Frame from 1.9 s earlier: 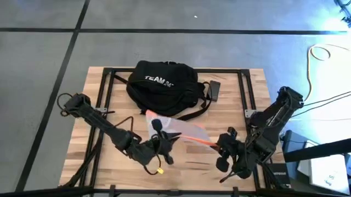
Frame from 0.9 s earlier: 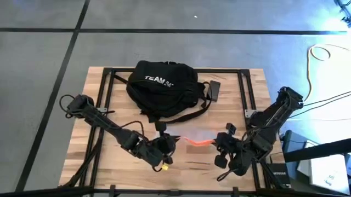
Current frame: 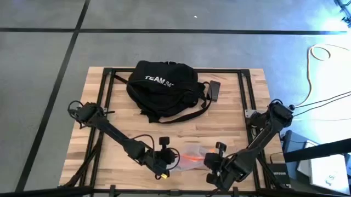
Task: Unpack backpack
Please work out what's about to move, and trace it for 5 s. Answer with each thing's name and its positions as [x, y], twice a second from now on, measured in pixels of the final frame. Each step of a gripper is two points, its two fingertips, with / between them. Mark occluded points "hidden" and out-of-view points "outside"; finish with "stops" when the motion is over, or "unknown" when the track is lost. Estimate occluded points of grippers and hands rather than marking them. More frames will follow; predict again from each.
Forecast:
translucent pouch with orange zipper: [191, 158] [189, 157] [189, 151] [190, 150] [192, 149] [193, 148] [193, 148] [195, 147] [196, 146] [196, 145] [197, 137]
black TEAM 247 backpack: [164, 90] [164, 90] [164, 90] [164, 90] [164, 90] [164, 90] [164, 90] [164, 90] [164, 90] [164, 90] [164, 102]
left gripper: [179, 155]/[178, 156] [180, 153]/[179, 154] [176, 144]/[175, 147] [178, 140]/[177, 142] [181, 140]/[179, 142] [181, 140]/[180, 141] [182, 140]/[180, 141] [183, 135]/[182, 140] [179, 122]/[178, 129] [171, 105]/[169, 113] [168, 113]/[166, 120]
right gripper: [204, 158]/[203, 161] [205, 153]/[197, 163] [202, 140]/[194, 157] [195, 132]/[187, 148] [190, 131]/[184, 146] [188, 134]/[185, 144] [186, 136]/[185, 141] [186, 138]/[186, 140] [190, 142]/[190, 144] [196, 148]/[196, 150] [203, 137]/[202, 139]

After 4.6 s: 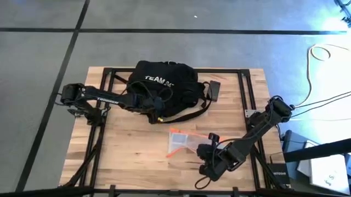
translucent pouch with orange zipper: [196, 144] [198, 135] [199, 125] [199, 118] [199, 117] [198, 117] [197, 117] [197, 118] [195, 121] [188, 136] [184, 145]
black TEAM 247 backpack: [164, 90] [164, 104] [163, 118] [163, 130] [164, 133] [164, 136] stops
left gripper: [169, 101]/[167, 110] [167, 116]/[165, 122] [165, 130]/[163, 134] [163, 140]/[161, 143] [159, 134]/[157, 140] [156, 128]/[153, 137] [155, 123]/[152, 133] [163, 121]/[161, 128] [166, 120]/[164, 125] [166, 116]/[165, 118] [166, 117]/[165, 119]
right gripper: [197, 149]/[197, 152] [204, 134]/[204, 136] [211, 119]/[210, 120] [216, 106]/[215, 108] [215, 108]/[214, 110] [214, 109]/[213, 111] [213, 111]/[212, 112] [212, 112]/[211, 114] [210, 118]/[209, 120] [201, 141]/[201, 143] [189, 129]/[189, 131]

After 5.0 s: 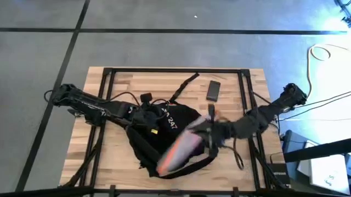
translucent pouch with orange zipper: [184, 145] [159, 143] [147, 140] [152, 136] [166, 135] [174, 127] [176, 126] [174, 127] [175, 123] stops
black TEAM 247 backpack: [167, 137] [167, 137] [167, 137] [167, 137] [169, 137] [173, 134] [172, 131] stops
right gripper: [189, 129]/[189, 131] [167, 128]/[167, 130] [156, 128]/[156, 130] [161, 129]/[160, 130] [178, 127]/[177, 129] [185, 119]/[184, 120] [183, 119]/[182, 121] [178, 121]/[176, 123] [176, 116]/[174, 118] [177, 112]/[175, 114] [173, 117]/[171, 119]

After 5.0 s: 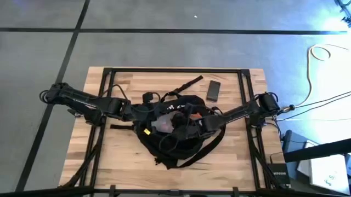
black TEAM 247 backpack: [172, 130] [172, 130] [172, 130] [172, 130] [172, 130] [172, 131] [174, 136] stops
right gripper: [173, 117]/[171, 119] [178, 122]/[172, 123] [183, 126]/[172, 127] [184, 128]/[172, 127] [175, 118]/[170, 118] [177, 118]/[172, 119] [182, 121]/[177, 122] [177, 120]/[171, 121] [172, 120]/[166, 120] [170, 115]/[165, 116] [175, 117]/[169, 118]

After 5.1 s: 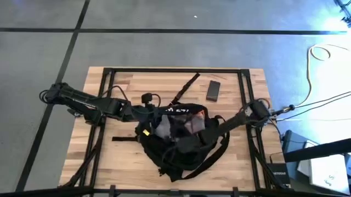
translucent pouch with orange zipper: [179, 125] [179, 127] [180, 131] [180, 132] [181, 132] [181, 132] [181, 132] [182, 132] [182, 132] [182, 131] [180, 129]
left gripper: [163, 114]/[162, 117] [162, 115]/[161, 117] [162, 118]/[161, 120] [164, 120]/[162, 122] [165, 120]/[164, 122] [166, 120]/[165, 122] [167, 119]/[165, 122] [166, 120]/[163, 125] [165, 121]/[160, 130] [164, 120]/[160, 132] [164, 118]/[167, 132]
right gripper: [177, 118]/[170, 118] [192, 121]/[185, 125] [205, 124]/[200, 136] [209, 124]/[204, 137] [207, 122]/[203, 134] [209, 124]/[206, 132] [210, 126]/[208, 130] [212, 123]/[210, 126] [213, 119]/[211, 122] stops

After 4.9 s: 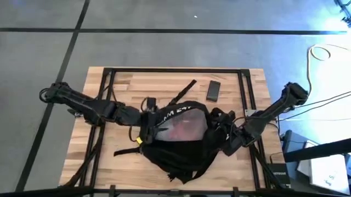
translucent pouch with orange zipper: [181, 127] [175, 137] [180, 134] [184, 132] [184, 131] [184, 132] [184, 131] [185, 131] [185, 130] [187, 129] [188, 129]
black TEAM 247 backpack: [179, 139] [172, 147] [179, 145] [182, 143] [182, 142] [182, 142] [182, 142] [183, 142] [184, 142] stops
left gripper: [166, 115]/[168, 129] [159, 129]/[160, 147] [148, 138]/[146, 146] [141, 144]/[140, 149] [141, 143]/[140, 149] [140, 142]/[141, 147] [140, 136]/[142, 148] [142, 136]/[144, 147] [147, 137]/[149, 146] [151, 137]/[152, 144] [151, 136]/[153, 147]
right gripper: [212, 115]/[211, 118] [208, 125]/[207, 128] [219, 122]/[217, 125] [223, 119]/[222, 122] [223, 119]/[222, 122] [218, 119]/[216, 126] [195, 126]/[192, 131] [169, 134]/[166, 139] [155, 135]/[153, 143] [152, 140]/[151, 145] [152, 139]/[151, 143]

